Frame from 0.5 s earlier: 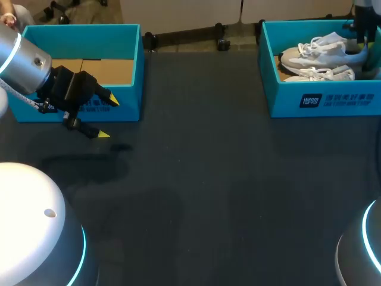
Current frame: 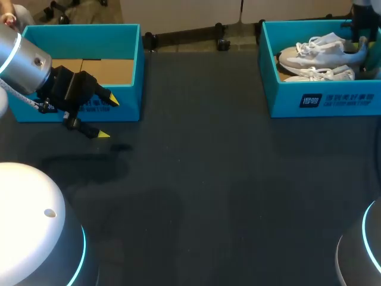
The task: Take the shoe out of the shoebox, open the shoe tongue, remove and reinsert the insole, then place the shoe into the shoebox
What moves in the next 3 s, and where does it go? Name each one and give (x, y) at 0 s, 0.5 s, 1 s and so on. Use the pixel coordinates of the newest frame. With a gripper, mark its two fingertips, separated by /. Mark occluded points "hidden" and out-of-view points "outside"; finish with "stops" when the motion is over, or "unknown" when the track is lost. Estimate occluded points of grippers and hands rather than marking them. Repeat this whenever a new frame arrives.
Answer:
robot's left gripper: (116, 107)/(108, 135) (116, 107)/(108, 135) (116, 107)/(108, 135) (113, 89)/(116, 113) (106, 77)/(122, 95) (98, 82)/(125, 90) (98, 86)/(128, 91)
robot's right gripper: (359, 47)/(368, 47) (353, 40)/(372, 39) (347, 35)/(371, 34) (339, 40)/(367, 38) (339, 47)/(371, 44) (343, 44)/(375, 43) (342, 45)/(375, 44)

